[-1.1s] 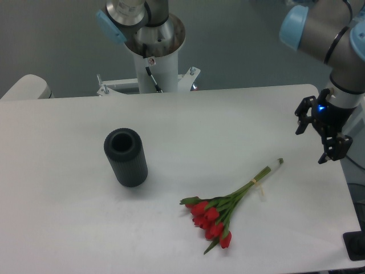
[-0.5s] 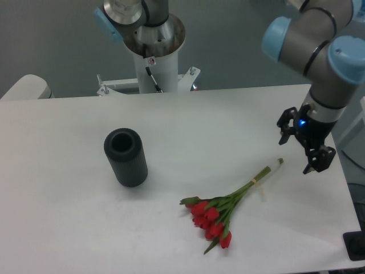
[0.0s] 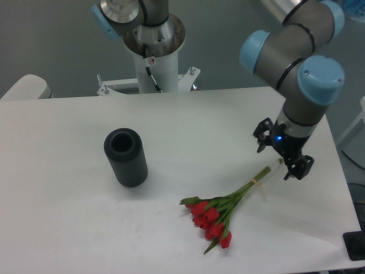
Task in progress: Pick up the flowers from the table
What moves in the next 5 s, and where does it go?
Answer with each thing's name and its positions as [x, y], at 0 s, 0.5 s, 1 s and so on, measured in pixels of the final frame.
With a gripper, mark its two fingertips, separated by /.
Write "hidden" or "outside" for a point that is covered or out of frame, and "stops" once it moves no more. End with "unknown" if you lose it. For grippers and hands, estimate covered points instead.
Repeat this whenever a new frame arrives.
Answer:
bouquet of red tulips: [223, 207] [223, 207] [223, 207] [223, 207] [223, 207] [223, 207] [219, 206] [220, 207] [221, 207] [205, 206] [186, 200]
gripper: [287, 176]/[262, 151] [266, 182]/[239, 163] [252, 195]/[225, 179] [246, 204]/[220, 188] [239, 206]/[214, 189] [237, 206]/[212, 189] [229, 204]/[221, 199] [230, 206]/[223, 201] [236, 204]/[229, 200] [220, 205]/[212, 200] [201, 194]/[192, 190]

